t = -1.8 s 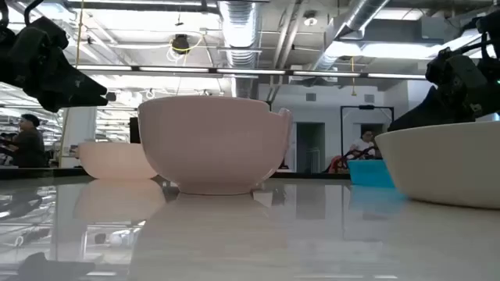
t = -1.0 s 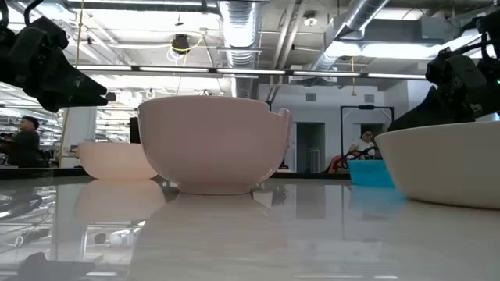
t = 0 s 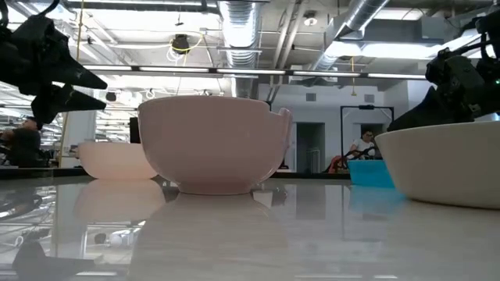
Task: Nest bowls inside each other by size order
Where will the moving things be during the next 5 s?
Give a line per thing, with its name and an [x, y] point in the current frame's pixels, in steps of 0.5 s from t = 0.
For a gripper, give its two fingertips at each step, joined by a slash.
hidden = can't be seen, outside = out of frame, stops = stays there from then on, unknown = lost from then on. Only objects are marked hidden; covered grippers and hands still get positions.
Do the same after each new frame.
pale peach bowl: [121, 160] [121, 160] [121, 160] [121, 160] [121, 160] [121, 160] [121, 160] [121, 160] [123, 160] [128, 159] [137, 159]
robot's left gripper: [106, 98]/[107, 82] [105, 100]/[108, 77] [111, 76]/[111, 51] [119, 50]/[119, 27] [123, 67]/[130, 57] [115, 96]/[124, 93] [108, 105]/[119, 103] [106, 107]/[117, 105] stops
robot's right gripper: [389, 132]/[389, 132] [387, 128]/[387, 128] [377, 95]/[377, 98] [355, 53]/[357, 59] [290, 44]/[294, 50] [224, 82]/[241, 91] [167, 100]/[187, 111] [158, 127]/[178, 136] [160, 151]/[181, 159] [166, 152]/[174, 155] [176, 153]/[176, 153]

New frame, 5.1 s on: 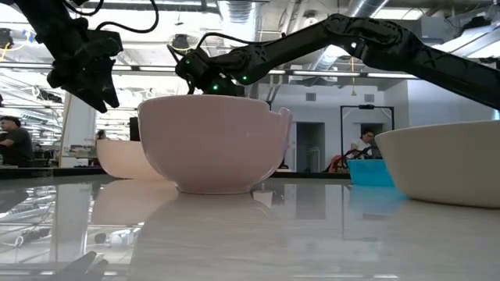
pale peach bowl: [140, 159] [175, 136] [198, 96] [222, 59] [225, 42] [208, 45] [205, 84] [209, 105] [208, 115] [208, 116] [209, 125]
robot's left gripper: [105, 110]/[115, 105] [105, 109]/[115, 105] [118, 77]/[127, 69] [112, 58]/[116, 46] [120, 39]/[116, 21] [122, 20]/outside [120, 27]/[112, 5] stops
robot's right gripper: [180, 152]/[180, 152] [204, 128]/[204, 128] [228, 97]/[228, 97] [245, 70]/[245, 70] [258, 52]/[258, 52] [243, 72]/[243, 72] [240, 103]/[240, 103] [245, 111]/[245, 111] [245, 124]/[245, 124] [246, 125]/[247, 126] [240, 116]/[255, 122]

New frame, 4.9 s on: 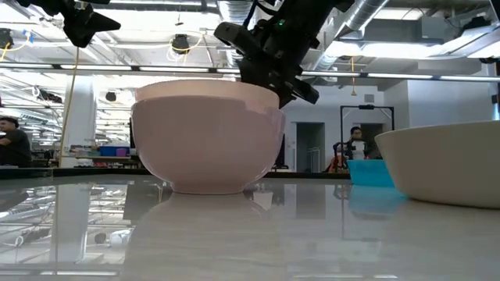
pale peach bowl: [207, 122] [215, 139] [215, 138] [215, 136] stops
robot's left gripper: [120, 27]/[112, 5] [120, 27]/[112, 5] [120, 27]/[112, 5] [120, 27]/[112, 5] [120, 27]/[112, 5] [122, 25]/[113, 3] [136, 33]/[129, 11] [129, 15]/outside [131, 64]/[131, 47] [138, 67]/[134, 47] [137, 68]/[131, 48]
robot's right gripper: [239, 119]/[251, 124] [243, 97]/[261, 105] [257, 85]/[263, 90] [272, 100]/[273, 100] [275, 109]/[275, 109] [290, 87]/[290, 87] [375, 47]/[375, 47] [468, 72]/[468, 72] [464, 91]/[464, 92] [457, 97]/[465, 103] [462, 127]/[471, 134]

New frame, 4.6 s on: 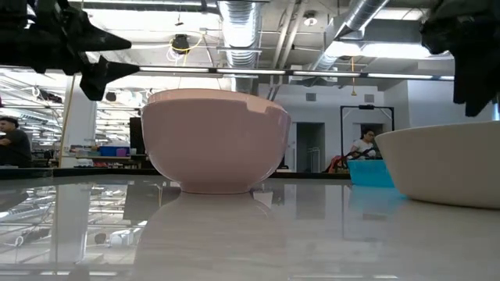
shallow beige bowl: [457, 164] [456, 164] [456, 164] [443, 148] [412, 108] [303, 80] [222, 67] [202, 78] [208, 95] [212, 105] [220, 121]
robot's left gripper: [137, 67]/[131, 47] [137, 69]/[131, 48] [136, 74]/[130, 54] [136, 75]/[130, 54] [134, 71]/[125, 48] [133, 71]/[122, 49] [131, 70]/[118, 46] stops
robot's right gripper: [458, 103]/[468, 110] [461, 130]/[470, 136] [474, 162]/[480, 164] [476, 162]/[476, 162] [419, 100]/[419, 100] [321, 61]/[321, 61] [248, 73]/[248, 73] [241, 91]/[241, 91] [252, 100]/[252, 100] [252, 100]/[252, 100] [250, 99]/[256, 103]

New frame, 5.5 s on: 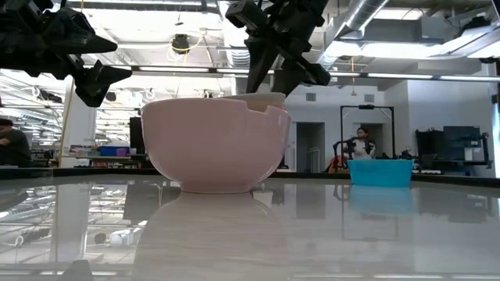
robot's left gripper: [131, 73]/[118, 49] [131, 73]/[119, 50] [132, 75]/[121, 51] [132, 75]/[121, 51] [132, 75]/[121, 52] [131, 75]/[121, 51] [132, 76]/[121, 52] [129, 82]/[117, 59] [117, 84]/[97, 61] [95, 85]/[65, 57] [88, 90]/[59, 59]
robot's right gripper: [248, 94]/[265, 105] [257, 59]/[268, 72] [253, 84]/[254, 84] [257, 103]/[257, 103] [258, 104]/[258, 104] [279, 65]/[279, 65] [330, 88]/[330, 88] [224, 24]/[224, 24] outside outside outside

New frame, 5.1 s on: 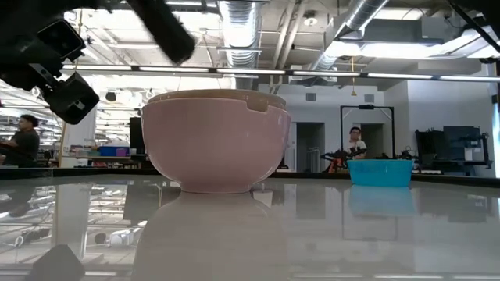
small orange patterned bowl: hidden hidden hidden hidden hidden hidden hidden hidden hidden [177, 25] [189, 29]
robot's left gripper: [89, 91]/[61, 60] [91, 97]/[66, 67] [93, 99]/[69, 70] [93, 100]/[70, 71] [94, 100]/[70, 71] [93, 100]/[69, 71] [92, 99]/[67, 70] [91, 98]/[66, 68] [92, 96]/[66, 66] [93, 93]/[62, 68] [100, 95]/[72, 73]
robot's right gripper: outside outside outside outside outside outside outside outside outside [180, 33]/[180, 33] [232, 54]/[233, 54]

